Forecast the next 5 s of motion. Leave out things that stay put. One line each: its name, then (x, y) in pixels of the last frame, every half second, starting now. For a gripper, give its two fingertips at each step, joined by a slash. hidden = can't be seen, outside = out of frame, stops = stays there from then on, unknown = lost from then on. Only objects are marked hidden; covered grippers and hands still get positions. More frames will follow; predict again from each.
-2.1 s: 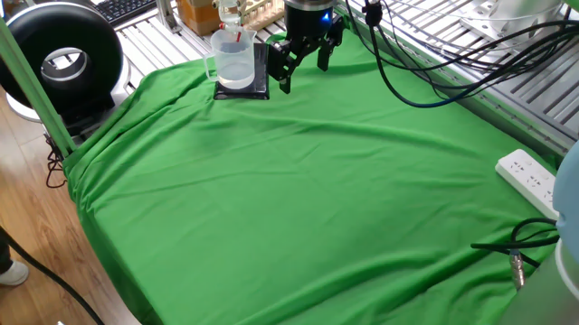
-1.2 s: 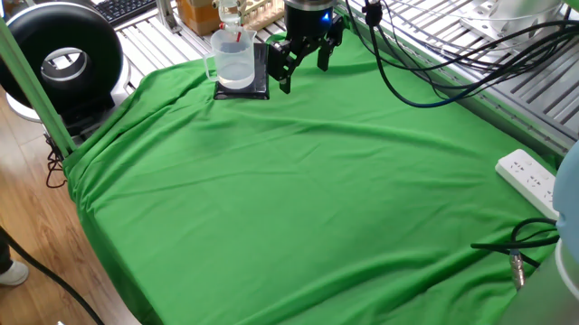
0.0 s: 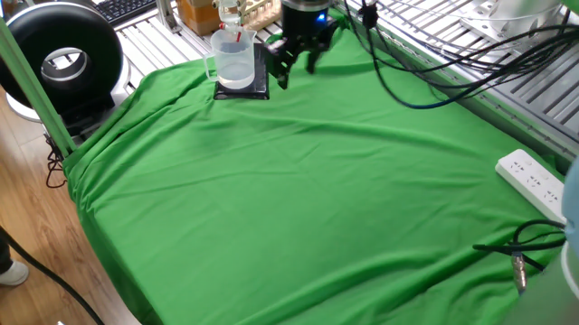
gripper: (296, 83)/(297, 83) (281, 75)/(281, 74) (278, 76)/(278, 76) (269, 73)/(269, 72) (266, 73)/(267, 72) (268, 76)/(268, 75) (268, 84)/(269, 84) (269, 79)/(270, 78) (264, 75)/(265, 75) (263, 75)/(264, 75) (261, 81)/(262, 81)

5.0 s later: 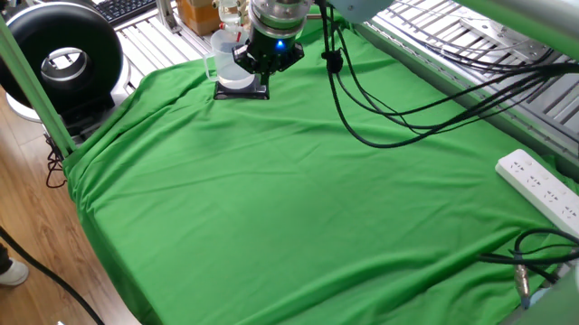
gripper: (261, 81)/(262, 81) (256, 74)/(257, 74) (256, 70)/(257, 70) (250, 63)/(251, 63) (249, 52)/(249, 53) (238, 45)/(239, 45) (231, 48)/(232, 48) (235, 53)/(236, 53) (241, 52)/(241, 52) (237, 45)/(238, 45) (234, 42)/(234, 42)

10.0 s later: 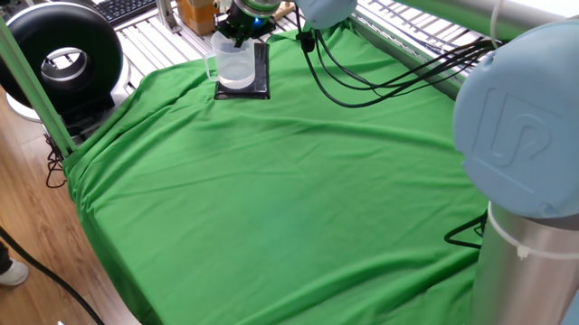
gripper: (237, 44)/(238, 44) (238, 44)/(239, 44) (238, 43)/(239, 43) (239, 43)/(239, 43) (239, 44)/(240, 44) (239, 44)/(240, 44) (239, 45)/(239, 45) (241, 51)/(242, 51) (245, 57)/(245, 57) (252, 71)/(253, 71) (259, 80)/(259, 80)

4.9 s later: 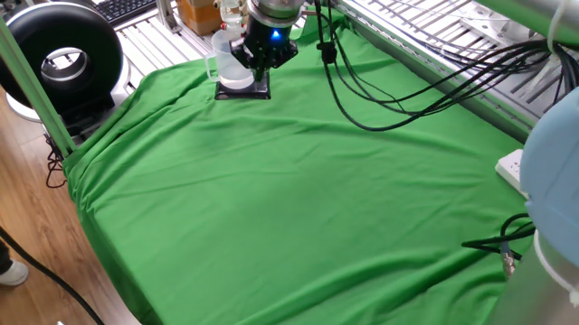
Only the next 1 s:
gripper: (256, 78)/(256, 78) (264, 89)/(265, 89) (271, 89)/(272, 89)

